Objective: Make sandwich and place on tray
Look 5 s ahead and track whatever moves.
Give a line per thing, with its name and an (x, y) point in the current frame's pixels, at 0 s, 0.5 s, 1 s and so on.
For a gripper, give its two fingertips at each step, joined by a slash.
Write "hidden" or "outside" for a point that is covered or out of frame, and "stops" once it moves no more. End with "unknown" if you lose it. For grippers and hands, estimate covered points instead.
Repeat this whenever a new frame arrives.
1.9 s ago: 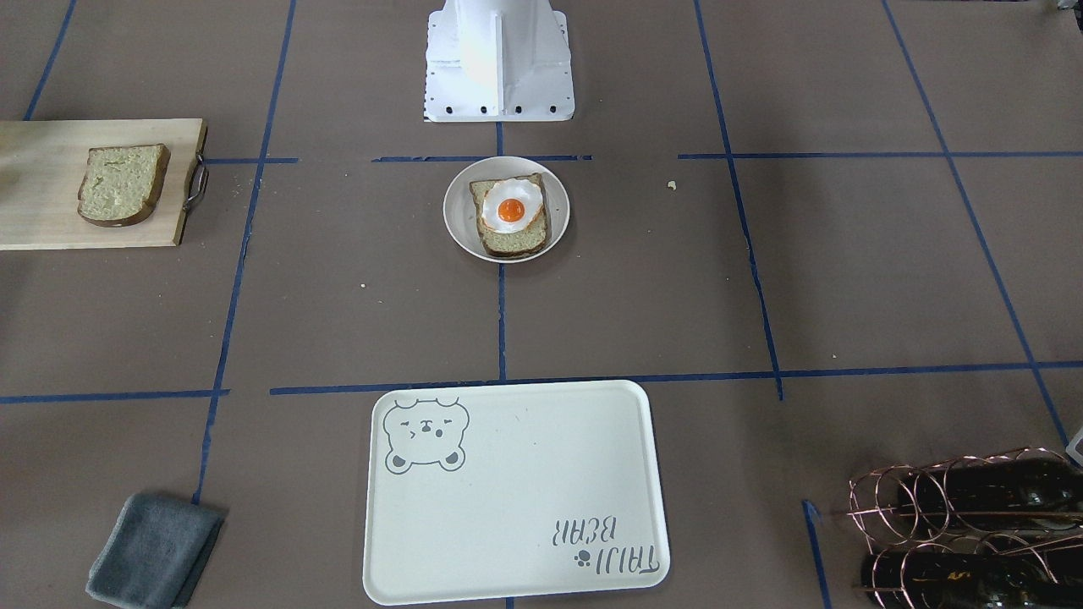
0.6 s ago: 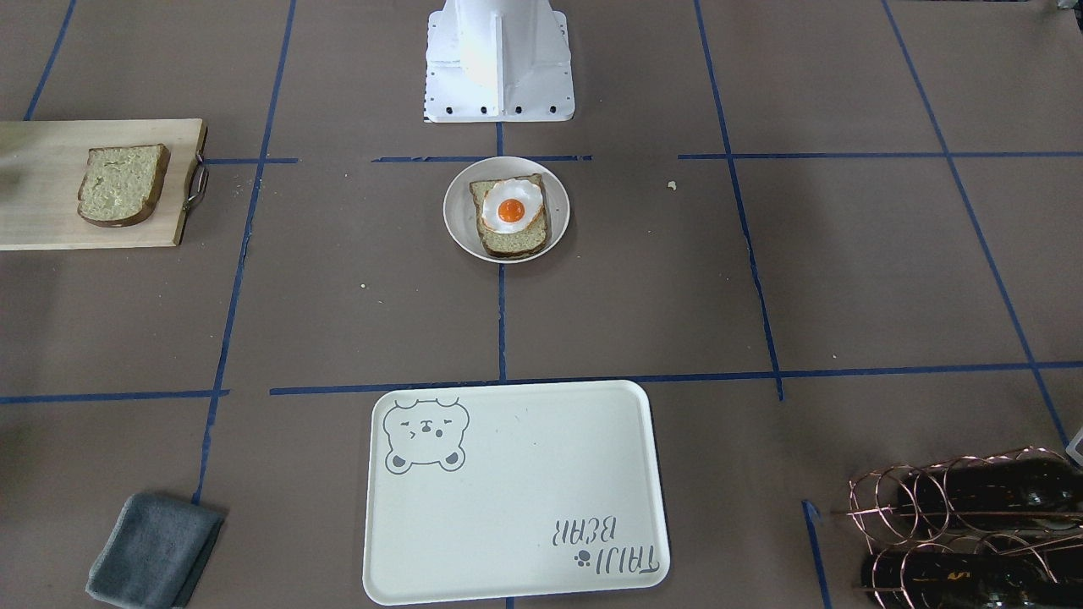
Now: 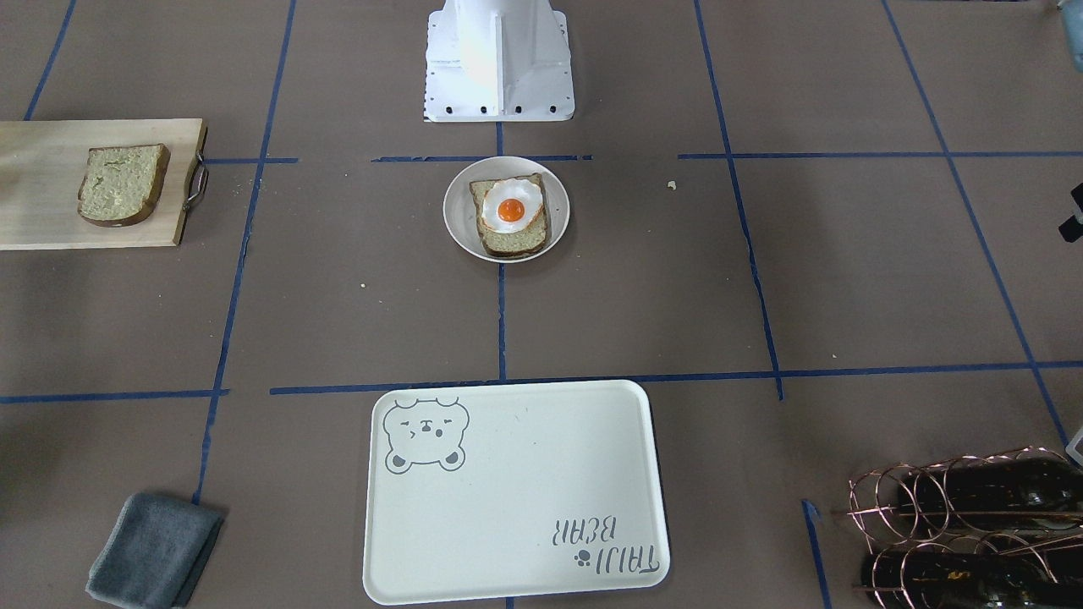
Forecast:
robot's left gripper: outside/(1068, 236) (1080, 251)/(1011, 244) (1035, 252)/(970, 246) (1000, 246)/(937, 240) (972, 237)/(911, 231) stops
robot's right gripper: outside outside (40, 191)/outside (67, 195)/(8, 199) (92, 187)/(36, 193) (104, 178)/(49, 184) (111, 178)/(66, 184) (105, 181)/(80, 185) (102, 182)/(80, 185) (101, 185)/(79, 187) (101, 184)/(91, 186)

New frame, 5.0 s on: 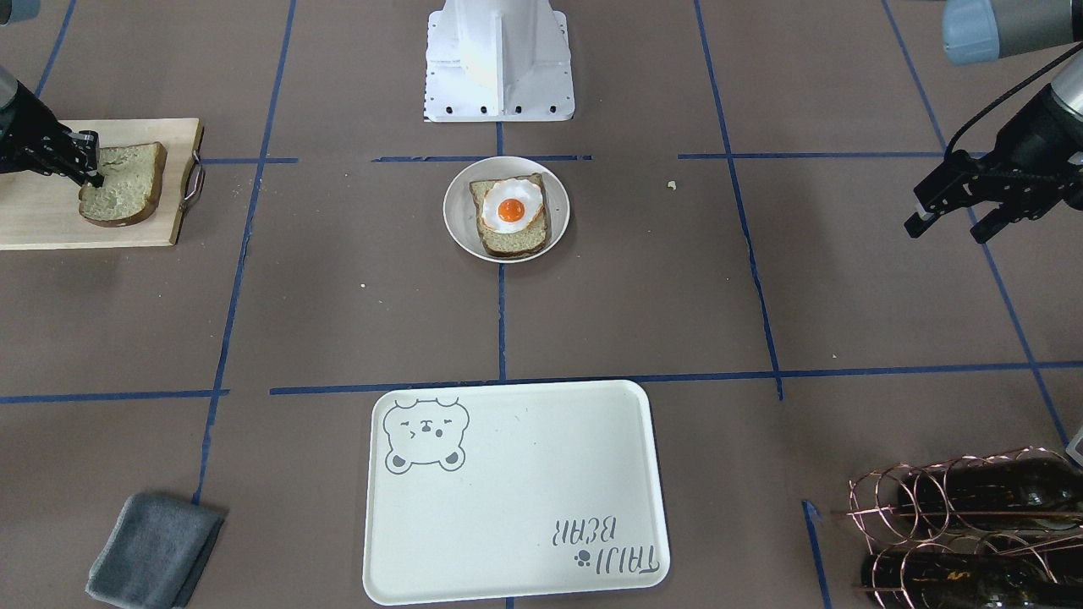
plain bread slice: (122, 183) (173, 182) (225, 181) (344, 188) (463, 194) (503, 202) stops
robot's left gripper: (974, 238)/(912, 232) (975, 240)/(914, 235) (975, 241)/(914, 236) (976, 244)/(914, 240) (977, 247)/(916, 244) (965, 249)/(905, 246) (888, 253)/(833, 248) (757, 259)/(703, 254) (662, 237)/(617, 233) (605, 212)/(571, 211) (572, 199)/(548, 199)
robot's right gripper: (101, 184)/(91, 186) (124, 171)/(116, 173) (196, 182)/(192, 184) (333, 193)/(329, 194) (453, 192)/(449, 193) (480, 208)/(475, 209) (486, 209)/(477, 211) (499, 201)/(455, 212) (458, 204)/(398, 211) (391, 224)/(325, 231) (362, 228)/(296, 234)

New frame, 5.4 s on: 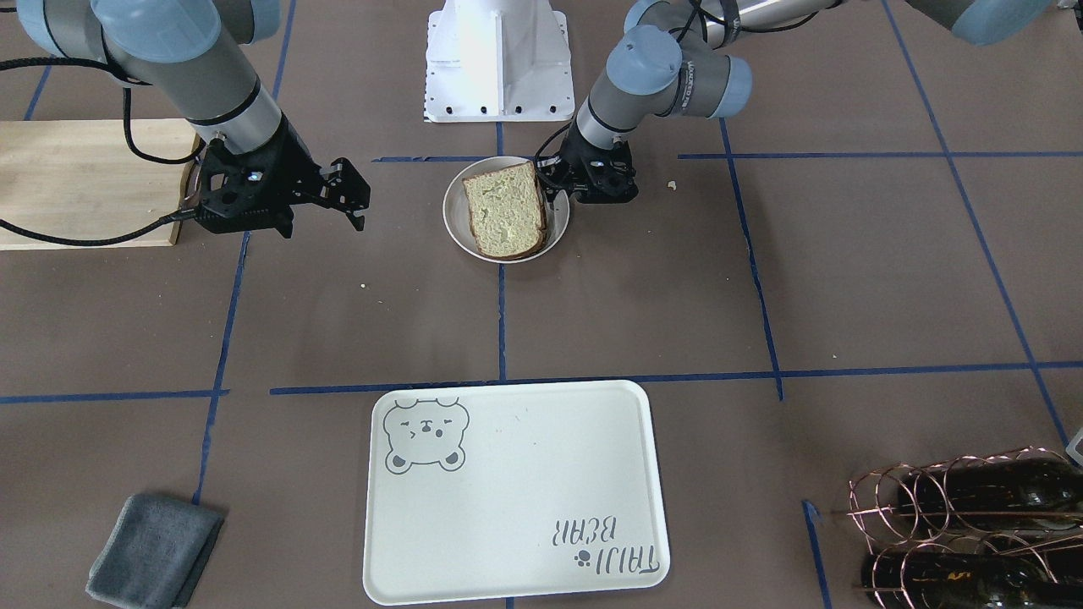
plain bread slice: (506, 210) (496, 206) (486, 203) (481, 210) (511, 279) (519, 355) (528, 431) (535, 496) (533, 502) stops
round white plate: (506, 210) (497, 206) (487, 201) (483, 208) (508, 274) (514, 350) (521, 427) (526, 493) (524, 498) stops
bread slice with fried egg: (511, 215) (502, 211) (492, 207) (488, 213) (513, 279) (519, 354) (526, 430) (531, 495) (529, 498) stops
robot's left gripper: (562, 198)/(545, 198) (555, 198)/(551, 198) (544, 190)/(541, 190) (538, 189)/(535, 189) (554, 236)/(552, 237) (552, 314)/(551, 316) (545, 379)/(543, 382) (543, 426)/(542, 428) (542, 426)/(539, 431) (580, 346)/(553, 378) (681, 306)/(640, 327)
robot's right gripper: (359, 227)/(293, 234) (345, 222)/(279, 228) (310, 219)/(243, 227) (262, 221)/(193, 232) (153, 229)/(78, 242) (31, 260)/outside outside outside outside outside outside

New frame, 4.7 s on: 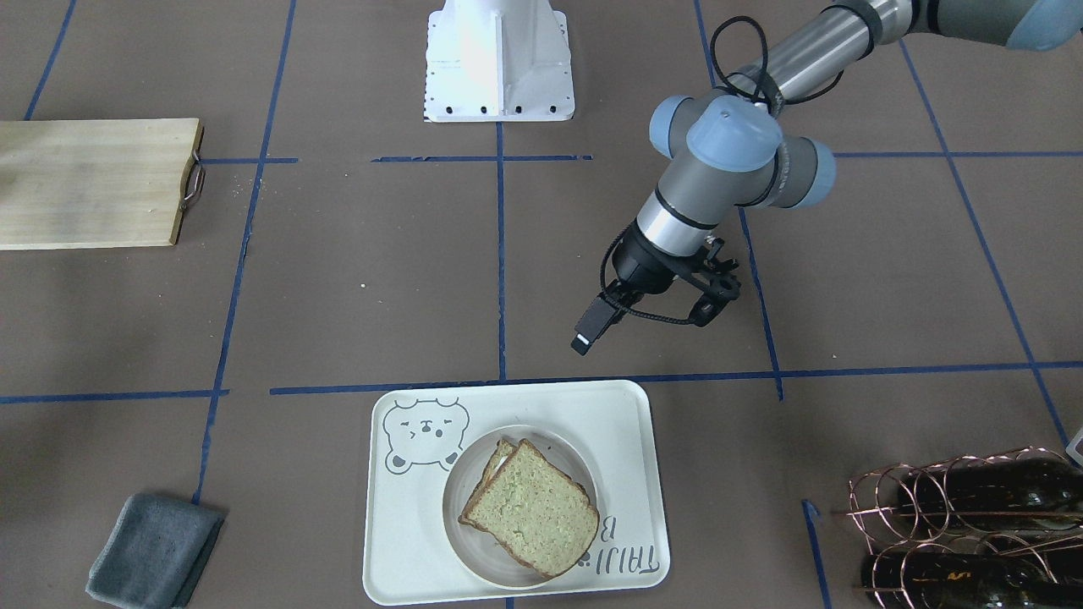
robot's left gripper: (610, 323)/(578, 352) (746, 304)/(696, 319) (948, 296)/(879, 301) outside/(1073, 262) outside outside outside stops

